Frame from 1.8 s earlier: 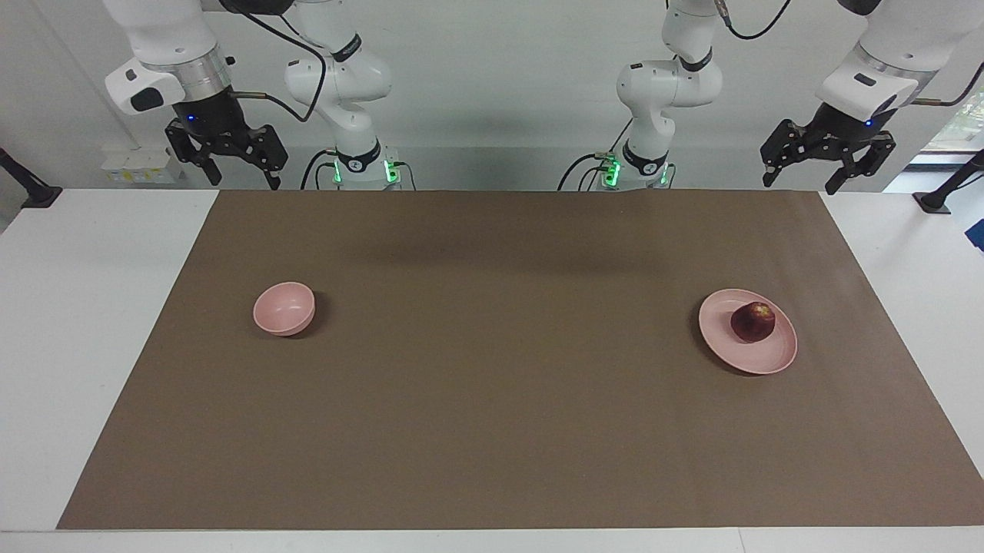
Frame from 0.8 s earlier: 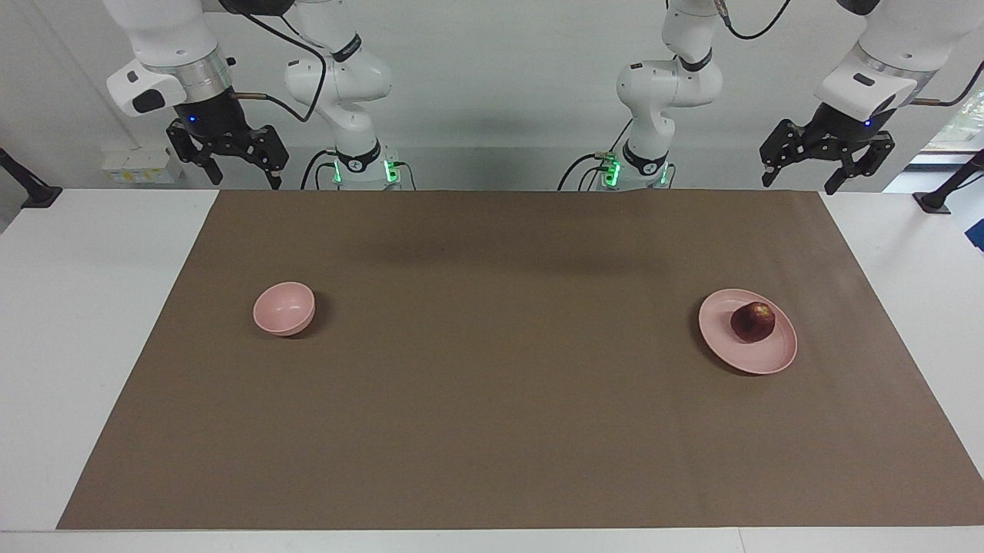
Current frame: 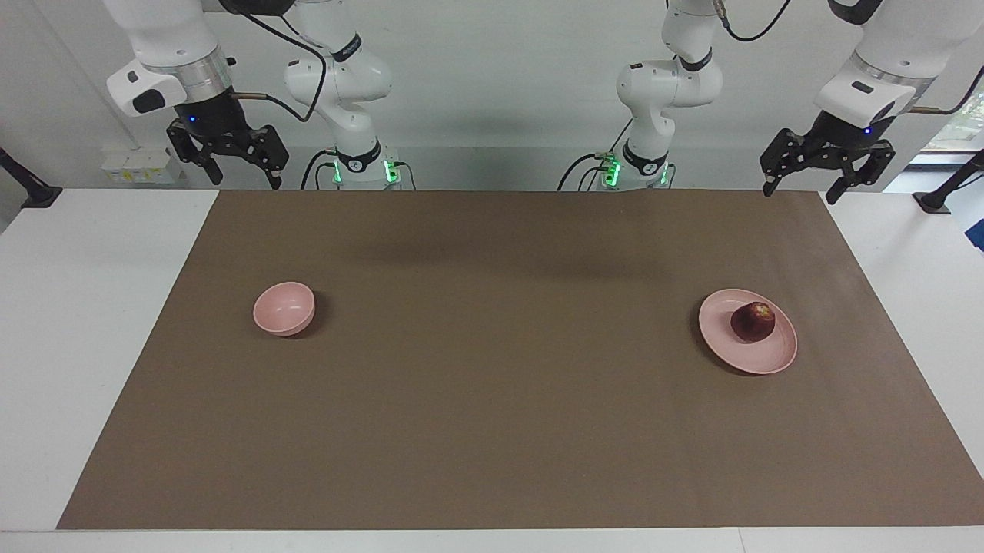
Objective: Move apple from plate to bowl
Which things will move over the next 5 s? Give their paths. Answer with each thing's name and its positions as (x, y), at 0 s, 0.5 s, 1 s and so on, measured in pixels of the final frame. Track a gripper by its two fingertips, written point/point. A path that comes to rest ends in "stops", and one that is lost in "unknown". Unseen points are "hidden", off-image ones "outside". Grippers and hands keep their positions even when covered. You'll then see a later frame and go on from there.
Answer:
dark red apple: (753, 321) (753, 321) (753, 321) (753, 321) (753, 321) (753, 322) (730, 324) (658, 324) (587, 319) (542, 301) (498, 279)
robot's left gripper: (771, 192)/(830, 199) (762, 254)/(817, 260) (766, 296)/(816, 303) (747, 324)/(792, 330) (738, 326)/(781, 332) (742, 328)/(774, 333) (727, 331)/(757, 336) (650, 330)/(677, 337) (556, 312)/(582, 321) (499, 287)/(526, 301) (483, 278)/(510, 292)
robot's right gripper: (220, 181)/(275, 185) (223, 180)/(278, 184) (267, 213)/(320, 212) (305, 254)/(352, 253) (351, 269)/(393, 270) (388, 262)/(426, 267) (425, 252)/(453, 263) (469, 247)/(479, 273) (489, 262)/(491, 296) stops

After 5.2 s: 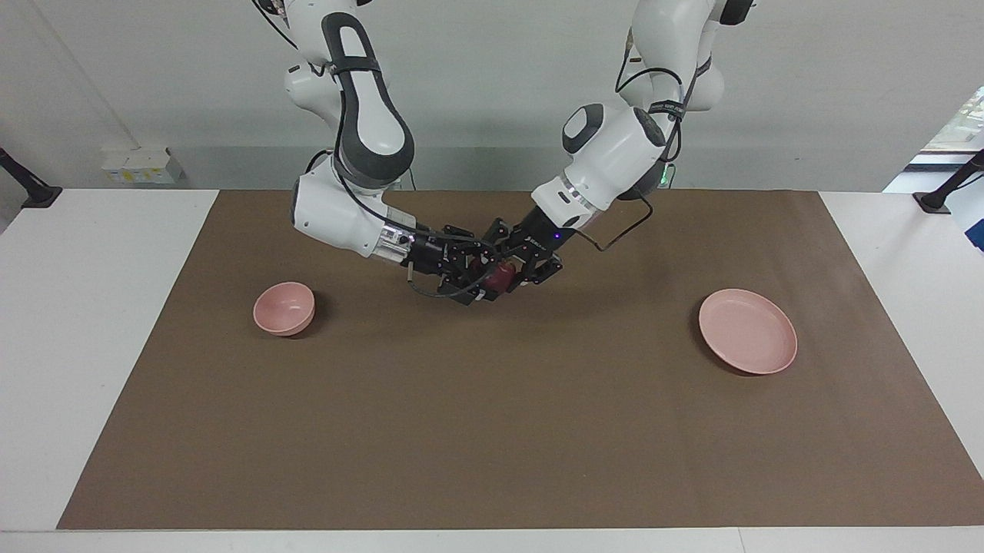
dark red apple: (494, 275) (490, 272) (487, 272) (481, 274) (466, 281) (343, 293) (275, 294) (275, 301) (276, 304) stops
robot's left gripper: (480, 275)/(506, 290) (476, 270)/(503, 285) (470, 252)/(508, 276) (497, 248)/(535, 270) (574, 277)/(617, 290) (633, 295)/(678, 302) (690, 282)/(739, 286) (708, 254)/(762, 258) (727, 211)/(783, 211) (723, 196)/(778, 197) (723, 194)/(778, 195)
robot's right gripper: (493, 259)/(496, 294) (496, 260)/(500, 288) (493, 263)/(496, 288) (487, 267)/(493, 290) (438, 288)/(454, 303) (336, 290)/(365, 297) (263, 296)/(294, 301) (267, 301)/(297, 306) (266, 303)/(295, 308) (261, 302)/(299, 308) (259, 290)/(303, 296)

